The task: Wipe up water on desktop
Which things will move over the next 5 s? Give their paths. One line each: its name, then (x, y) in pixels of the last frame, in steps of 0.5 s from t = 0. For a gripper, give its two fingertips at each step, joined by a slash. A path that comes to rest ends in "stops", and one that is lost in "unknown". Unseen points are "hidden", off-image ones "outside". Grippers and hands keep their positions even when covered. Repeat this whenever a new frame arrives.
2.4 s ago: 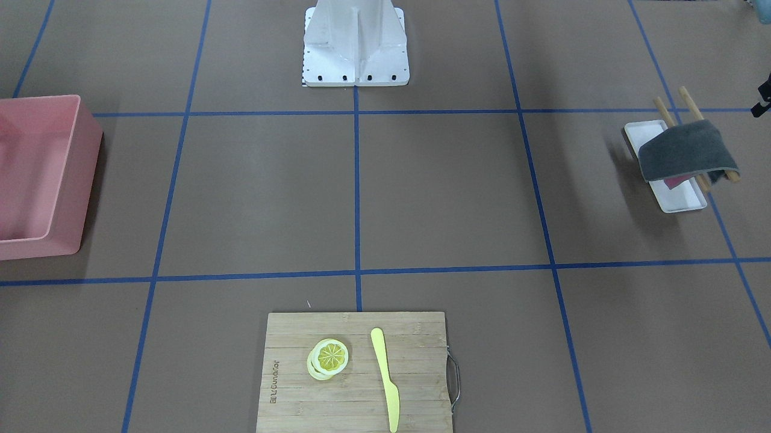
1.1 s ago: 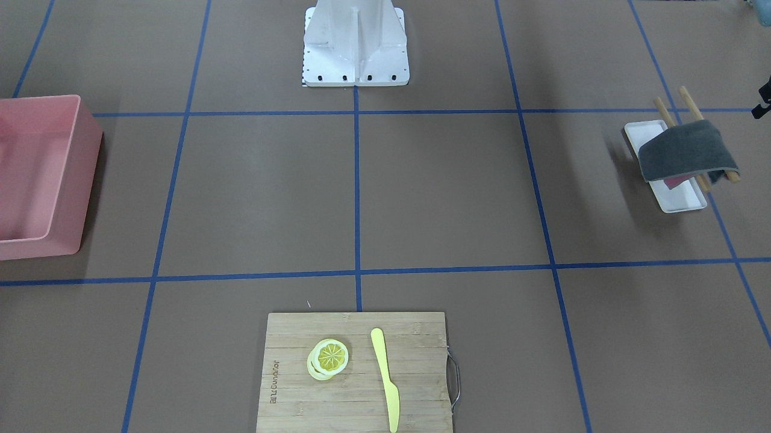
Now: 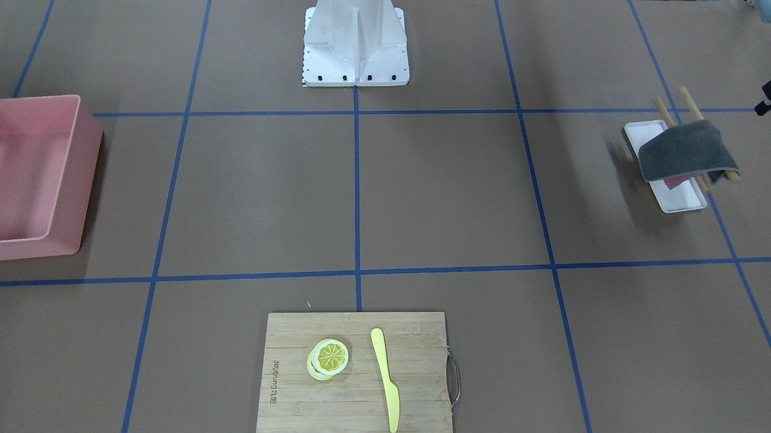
robot's left gripper: outside/(759, 113) outside/(760, 111) outside/(761, 113) outside/(759, 122) outside/(735, 140) (753, 141)/(719, 143) (744, 142)/(711, 144) (736, 146)/(707, 148) (722, 147)/(709, 148) (713, 146)/(707, 146) (700, 139)/(699, 139)

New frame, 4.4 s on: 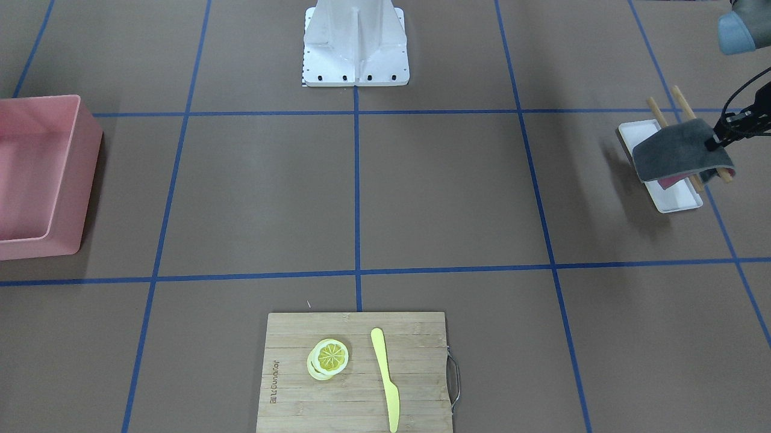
gray and pink cloth: (681, 152) (675, 146) (652, 148) (617, 156) (582, 164) (489, 163) (396, 162) (340, 161) (332, 159) (327, 154) (327, 149)
robot's left gripper: (714, 146)/(708, 147) (702, 141)/(701, 141) (695, 137)/(694, 137) (687, 140)/(686, 140) (601, 154)/(600, 155) (471, 154)/(469, 154) (382, 151)/(381, 151) (342, 148)/(341, 148) (334, 147)/(333, 147) (329, 143)/(328, 144) (323, 131)/(321, 132)
robot's right gripper: outside outside outside outside (16, 163)/outside (147, 155)/(91, 175) (243, 133)/(193, 160) (296, 119)/(251, 150) (325, 108)/(283, 138) (340, 104)/(298, 129) (339, 105)/(298, 128)

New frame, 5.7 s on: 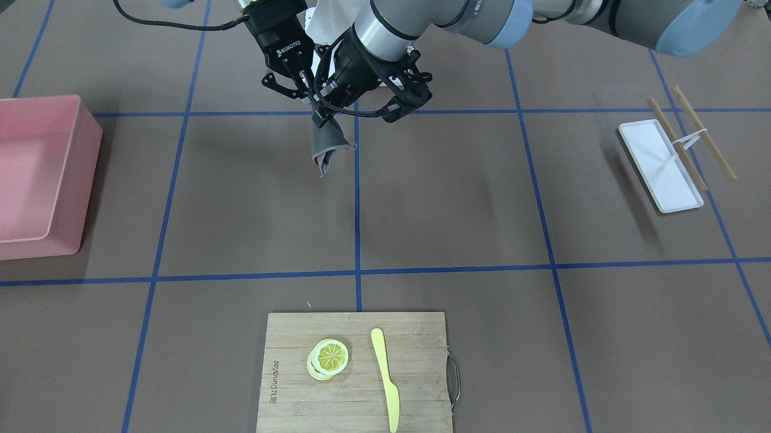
gray and pink cloth: (328, 142) (319, 136) (301, 128) (270, 128) (230, 144) (199, 157) (229, 155) (258, 152) (272, 151) (246, 155) (220, 159)
robot's left gripper: (320, 121)/(319, 121) (323, 117)/(315, 121) (358, 113)/(324, 128) (415, 125)/(385, 140) (471, 132)/(442, 148) (524, 140)/(494, 153) (535, 142)/(505, 153) (569, 145)/(537, 153) (653, 146)/(616, 147) (730, 149)/(688, 146) (763, 153)/(719, 149)
robot's right gripper: (325, 115)/(322, 116) (322, 114)/(320, 115) (315, 103)/(313, 104) (250, 114)/(248, 115) (190, 142)/(188, 142) (209, 142)/(207, 143) (279, 136)/(277, 136) (329, 134)/(328, 134) (250, 137)/(248, 137) (173, 142)/(171, 142) (225, 136)/(223, 136)

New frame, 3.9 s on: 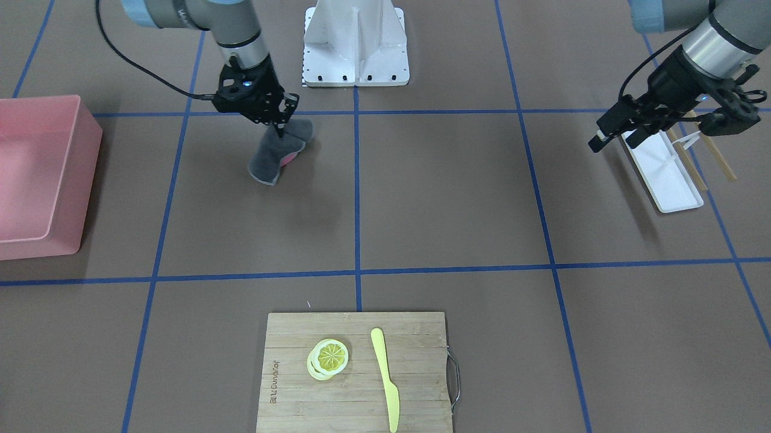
gray and pink cloth: (279, 150) (254, 154) (228, 158) (266, 151) (330, 141) (243, 142) (156, 143) (82, 144) hidden hidden (14, 195)
robot's left gripper: (627, 146)/(593, 148) (710, 148)/(670, 145) (757, 152)/(713, 148) outside/(729, 151) outside/(735, 148) outside/(740, 147) outside/(742, 146) outside/(744, 144) outside/(742, 140) outside/(737, 134) outside/(736, 131)
robot's right gripper: (281, 136)/(279, 136) (185, 141)/(183, 141) (200, 139)/(198, 140) (289, 124)/(287, 124) (337, 118)/(335, 118) (282, 121)/(280, 121) (177, 124)/(175, 124) (69, 124)/(66, 124) outside outside outside

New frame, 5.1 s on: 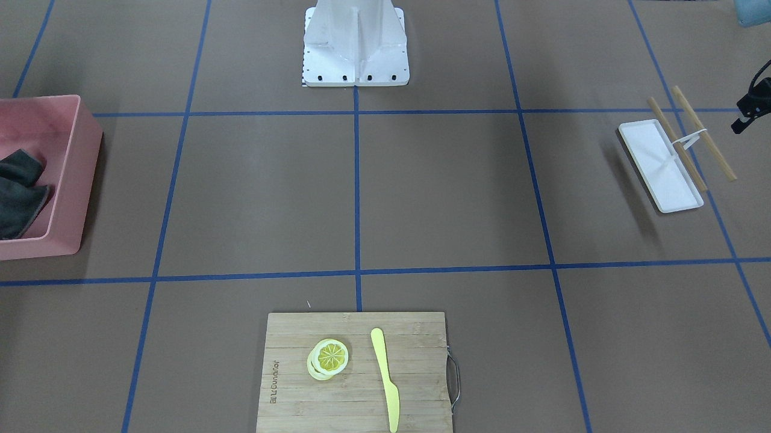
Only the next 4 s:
robot's left gripper: outside/(736, 131) outside/(741, 124) outside outside outside stops

